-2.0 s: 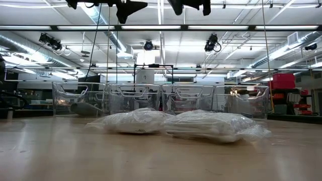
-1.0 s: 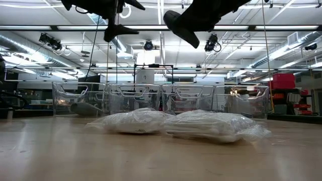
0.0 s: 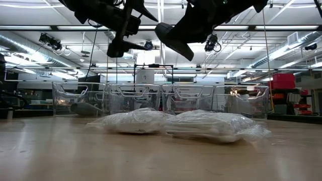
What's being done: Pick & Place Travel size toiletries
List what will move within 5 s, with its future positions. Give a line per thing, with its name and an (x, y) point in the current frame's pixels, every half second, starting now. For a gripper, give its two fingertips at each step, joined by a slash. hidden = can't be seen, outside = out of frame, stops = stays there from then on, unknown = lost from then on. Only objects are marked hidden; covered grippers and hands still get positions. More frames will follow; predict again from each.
dark gray toiletry tube: (174, 41) (175, 43) (176, 45) (178, 47) (178, 47) (178, 47) (178, 47) (178, 46) (178, 47) (176, 46) (170, 37)
robot's left gripper: (147, 49)/(157, 21) (155, 51)/(166, 22) (154, 50)/(168, 23) (164, 54)/(179, 27) (166, 54)/(180, 29) (167, 51)/(178, 33) (168, 50)/(177, 34) (168, 49)/(177, 33) (168, 50)/(177, 34) (167, 50)/(176, 34) (162, 40)/(170, 24)
robot's right gripper: (168, 39)/(170, 44) (169, 41)/(171, 46) (170, 44)/(172, 49) (171, 45)/(173, 50) (171, 45)/(173, 50) (171, 45)/(173, 50) (171, 45)/(173, 50) (171, 45)/(173, 50) (171, 38)/(174, 47) (179, 26)/(181, 36) (181, 20)/(183, 27)

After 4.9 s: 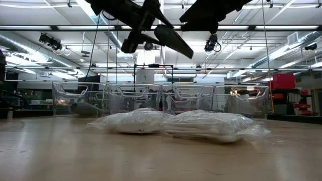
dark gray toiletry tube: (174, 41) (157, 27) (141, 32) (127, 35) (118, 42) (108, 50) (101, 56) (98, 68) (96, 79) (95, 84) (93, 97)
robot's left gripper: (165, 44)/(173, 29) (151, 29)/(158, 13) (134, 32)/(141, 21) (120, 38)/(128, 29) (112, 46)/(120, 40) (103, 53)/(111, 49) (99, 54)/(107, 52) (94, 69)/(103, 68) (95, 78)/(103, 77) (91, 85)/(100, 85) (92, 86)/(101, 85)
robot's right gripper: (181, 22)/(182, 30) (182, 14)/(183, 19) (182, 15)/(183, 19) (182, 16)/(183, 20) (183, 18)/(183, 21) (180, 15)/(180, 15) (181, 12)/(181, 12) (182, 15)/(182, 15) stops

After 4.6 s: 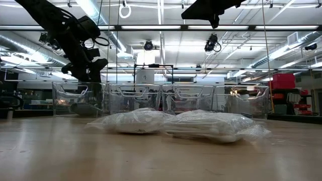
dark gray toiletry tube: (95, 85) (93, 99) (91, 106) stops
robot's left gripper: (92, 85)/(100, 85) (92, 86)/(102, 85) (94, 86)/(104, 84) (105, 82)/(112, 78) (126, 65)/(129, 60) (128, 53)/(128, 47) (125, 46)/(124, 41) (126, 29)/(125, 25) (127, 29)/(127, 28) (128, 25)/(127, 25) (124, 12)/(124, 11)
robot's right gripper: (182, 17)/(182, 17) (182, 17)/(182, 17) (182, 17)/(182, 17) (182, 17)/(182, 17) (182, 17)/(182, 17) (182, 17)/(182, 17) (182, 17)/(182, 17) (183, 12)/(183, 12) (185, 22)/(185, 22) (181, 42)/(180, 42) (179, 75)/(178, 76)

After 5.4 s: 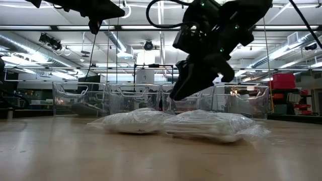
white plastic-wrapped toiletry packet: (194, 118) (194, 118) (194, 118) (194, 118) (195, 118) (194, 114) (182, 89) (171, 67) (163, 56) (158, 50) (158, 46)
robot's left gripper: (125, 14)/(125, 14) (123, 20)/(123, 19) (123, 21)/(123, 20) (123, 22)/(123, 21) (123, 22)/(123, 21) (123, 23)/(123, 22) (123, 22)/(123, 22) (123, 23)/(123, 22) (125, 14)/(125, 14) (125, 11)/(125, 11) (126, 10)/(126, 10)
robot's right gripper: (176, 100)/(172, 97) (177, 114)/(170, 110) (178, 120)/(173, 117) (177, 120)/(174, 118) (181, 123)/(181, 123) (175, 111)/(175, 111) (162, 70)/(162, 70) (155, 45)/(155, 45) (151, 37)/(151, 37) (150, 31)/(150, 31) (152, 28)/(152, 28)

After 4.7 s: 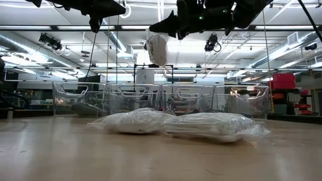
white plastic-wrapped toiletry packet: (157, 48) (158, 45) (160, 51) (157, 50) (147, 46) (144, 60) (144, 79) (144, 83) (138, 100) (134, 112) (134, 112)
robot's right gripper: (150, 30)/(150, 30) (153, 27)/(153, 27) (156, 33)/(156, 33) (154, 34)/(154, 34) (142, 26)/(142, 26) (139, 48)/(139, 48) (136, 64)/(136, 64) (137, 68)/(137, 68) (136, 67)/(137, 68) (136, 61)/(139, 63) (132, 45)/(135, 47)

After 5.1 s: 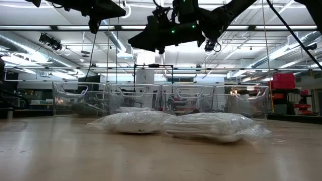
robot's right gripper: (129, 42)/(132, 44) (131, 39)/(133, 44) (144, 30)/(145, 36) (156, 48)/(155, 54) (174, 65)/(171, 72) (194, 82)/(188, 88) (192, 91)/(185, 100) (196, 99)/(185, 106) (194, 101)/(181, 103) (202, 110)/(186, 107) (198, 112)/(182, 108)

